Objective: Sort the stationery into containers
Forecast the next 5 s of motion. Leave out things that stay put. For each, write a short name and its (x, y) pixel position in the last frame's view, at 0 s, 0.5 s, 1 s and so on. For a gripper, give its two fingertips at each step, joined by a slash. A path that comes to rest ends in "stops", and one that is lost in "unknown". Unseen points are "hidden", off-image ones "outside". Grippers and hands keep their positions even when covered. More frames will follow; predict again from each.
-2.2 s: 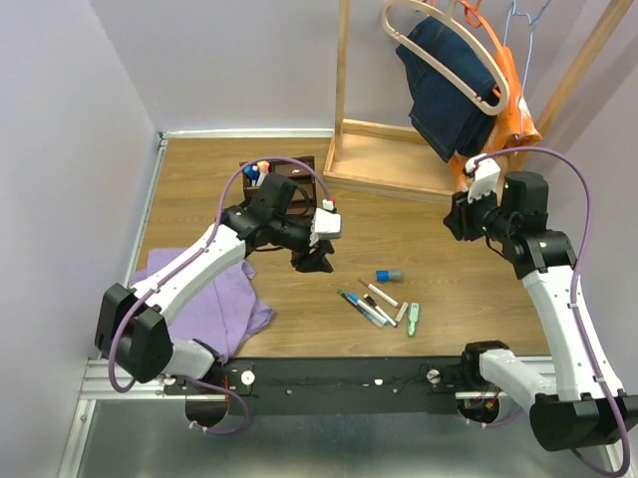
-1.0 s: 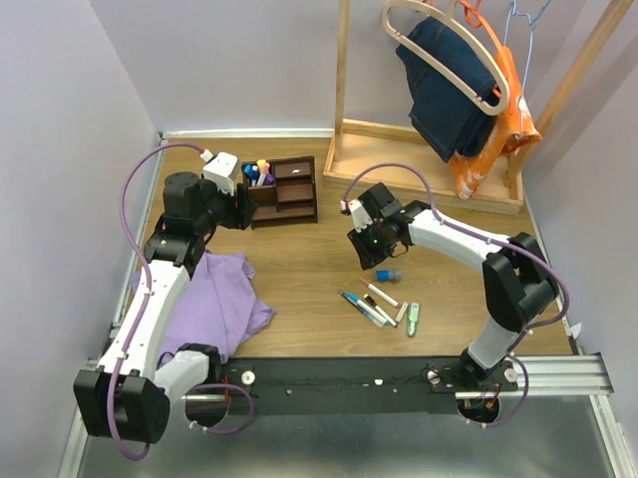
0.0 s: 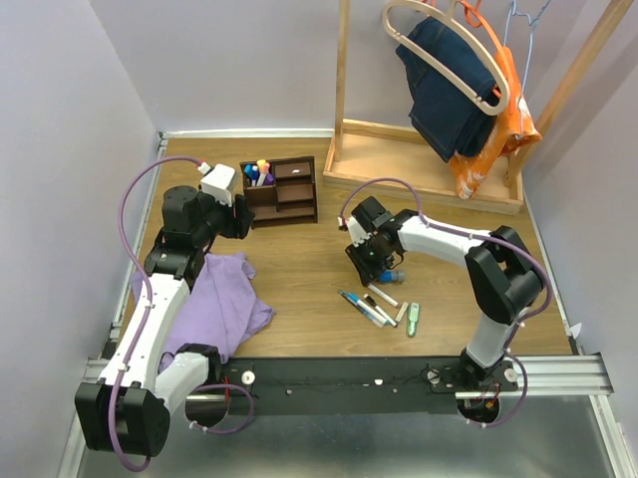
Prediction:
white marker with peach cap: (379, 292) (374, 293) (334, 222) (291, 156) (270, 137) (266, 147) (266, 151) (266, 159) (260, 160) (260, 167) (264, 176)
robot's left gripper: (233, 205)/(253, 212) (230, 208)/(250, 214) (205, 192)/(227, 196) (185, 183)/(205, 183) (194, 183)/(213, 185) (195, 187)/(214, 189) (198, 193)/(218, 195) (198, 194)/(219, 196) (203, 198)/(223, 200) (203, 197)/(230, 200) (205, 170)/(234, 178)
robot's right gripper: (363, 283)/(370, 278) (363, 281)/(363, 281) (318, 193)/(318, 193) (278, 134)/(278, 134) (262, 122)/(262, 122) (263, 136)/(263, 136) (263, 141)/(263, 141) (263, 148)/(263, 148) (270, 158)/(270, 158) (271, 170)/(271, 170) (284, 158)/(292, 153)

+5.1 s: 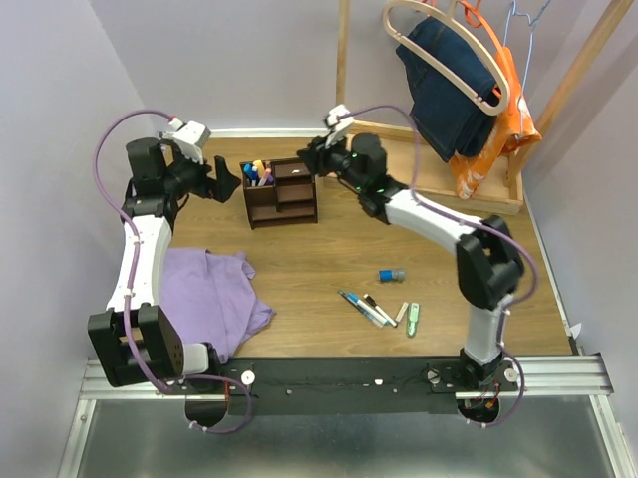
white marker with blue cap: (368, 308) (368, 308) (368, 308) (368, 307) (368, 306) (371, 298) (373, 298) (374, 297) (368, 297) (335, 239) (290, 181)
teal pen with clear cap: (360, 309) (360, 309) (360, 309) (359, 307) (359, 306) (347, 321) stops
white marker with black cap: (381, 310) (381, 310) (381, 310) (385, 308) (389, 306) (391, 305) stops
robot's left gripper: (213, 167)/(240, 179) (280, 227)/(292, 251) (271, 215)/(290, 239) (265, 224)/(285, 248) (264, 225)/(284, 249) (265, 225)/(284, 249) (265, 226)/(285, 249) (267, 226)/(286, 249) (268, 228)/(287, 250) (244, 206)/(268, 224) (188, 193)/(217, 194)
robot's right gripper: (298, 152)/(306, 147) (357, 256)/(369, 247) (353, 297)/(361, 288) (350, 298)/(354, 292) (350, 298)/(352, 294) (340, 288)/(345, 282) (355, 292)/(362, 285) (363, 287)/(369, 281) (357, 284)/(357, 284) (325, 236)/(325, 236) (284, 148)/(284, 148)

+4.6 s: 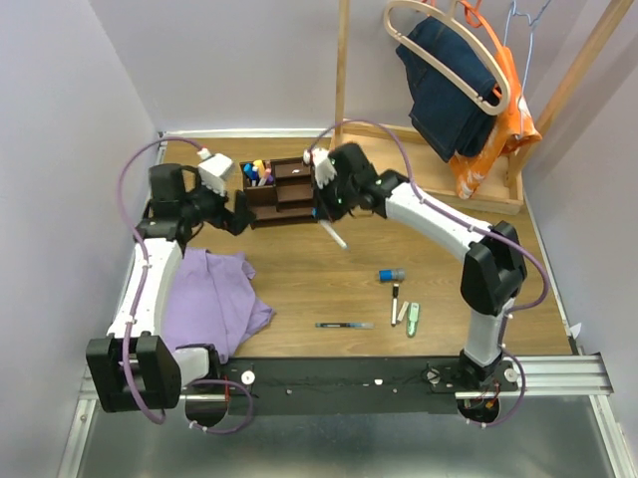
white marker with blue cap: (330, 229) (284, 174) (249, 152) (251, 163) (251, 173) (253, 177) stops
robot's left gripper: (231, 199)/(256, 215) (188, 192)/(217, 193) (197, 197)/(225, 199) (196, 197)/(224, 198) (197, 201)/(224, 202) (198, 204)/(226, 206) (208, 201)/(236, 206) (262, 219)/(277, 243) (326, 292)/(324, 317) (355, 308)/(355, 327) (352, 316)/(352, 330)
robot's right gripper: (318, 217)/(318, 217) (278, 140)/(278, 140) (245, 142)/(245, 142) (245, 150)/(245, 150) (247, 164)/(247, 164) (253, 173)/(253, 173) (257, 172)/(263, 163) (314, 160)/(325, 149) (402, 210)/(414, 202) (465, 210)/(481, 207) (471, 215)/(487, 214)

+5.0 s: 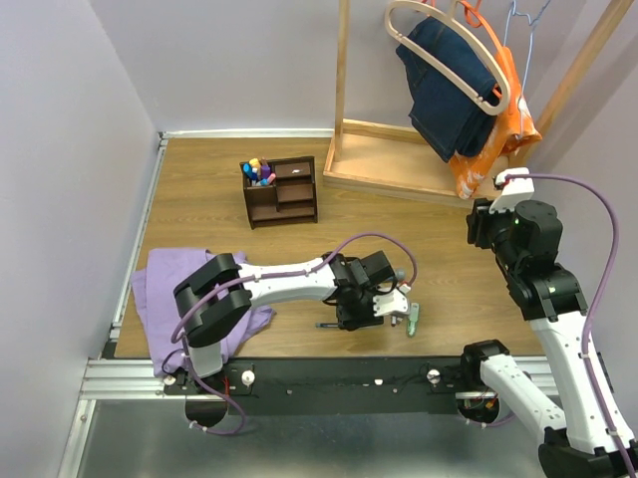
teal pen with clear cap: (344, 325) (344, 325) (335, 328) (298, 231) (266, 165) (255, 153) (261, 167) (263, 177) stops
robot's left gripper: (351, 316)/(352, 331) (350, 320)/(350, 330) (341, 329)/(341, 329) (310, 183)/(310, 183) (262, 153)/(262, 153) (256, 148)/(256, 148) (263, 164)/(263, 164) (257, 178)/(258, 178) (245, 174)/(258, 188) (243, 202)/(264, 228) (236, 225)/(260, 248)
robot's right gripper: (471, 215)/(487, 214) (472, 215)/(488, 214) (471, 215)/(487, 213) (454, 204)/(468, 202) (445, 170)/(457, 168) (445, 161)/(458, 157) (444, 164)/(456, 160) (443, 166)/(455, 162) (439, 176)/(451, 172) (404, 259)/(412, 246) (396, 270)/(400, 254)

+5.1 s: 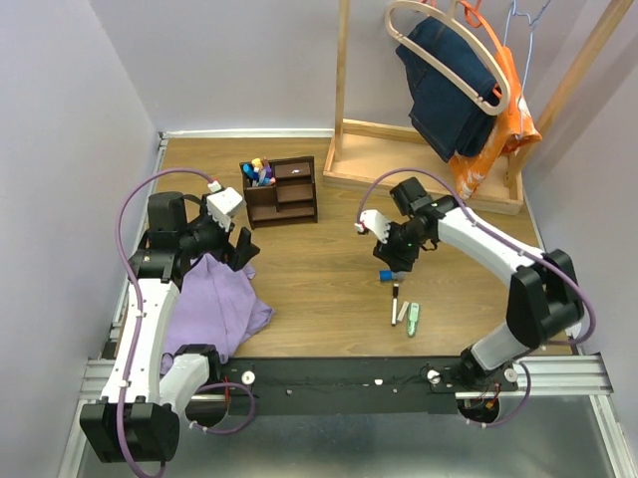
blue and grey glue stick: (392, 275) (392, 275) (392, 271) (375, 236) (324, 206) (296, 170) (294, 182) (292, 187) (292, 184) stops
robot's left gripper: (236, 225)/(259, 248) (234, 227)/(258, 250) (233, 224)/(257, 247) (232, 225)/(256, 247) (227, 224)/(253, 246) (220, 226)/(248, 247) (223, 223)/(250, 241) (222, 226)/(249, 243) (222, 226)/(249, 243) (221, 224)/(249, 241) (228, 213)/(255, 235)
robot's right gripper: (392, 270)/(395, 254) (385, 279)/(386, 263) (382, 280)/(383, 266) (363, 244)/(364, 238) (314, 204)/(317, 199) (287, 165)/(290, 160) (286, 179)/(289, 174) (285, 185)/(288, 180) (284, 180)/(289, 173) (283, 179)/(291, 167) (310, 159)/(321, 144)

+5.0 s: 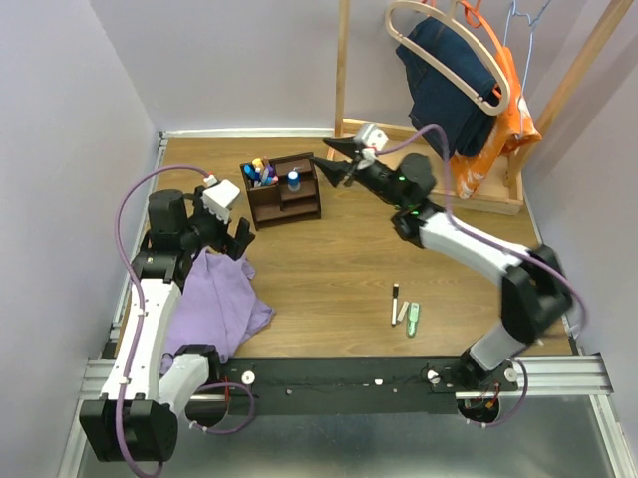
white marker with black cap: (395, 305) (395, 305) (395, 305) (395, 305) (392, 292) (329, 187) (279, 164) (251, 167) (251, 173) (253, 178) (254, 179)
robot's left gripper: (229, 213)/(255, 235) (269, 231)/(286, 260) (262, 228)/(282, 256) (259, 230)/(279, 258) (251, 230)/(273, 256) (213, 219)/(243, 241) (177, 230)/(214, 237) (174, 228)/(211, 233) (174, 226)/(211, 230) stops
robot's right gripper: (311, 160)/(322, 144) (367, 265)/(371, 250) (379, 274)/(390, 272) (389, 284)/(399, 284) (395, 284)/(395, 284) (329, 154)/(329, 154) (254, 135)/(254, 135) (244, 154)/(244, 154) (245, 165)/(245, 165) (246, 172)/(246, 172) (247, 176)/(252, 168)

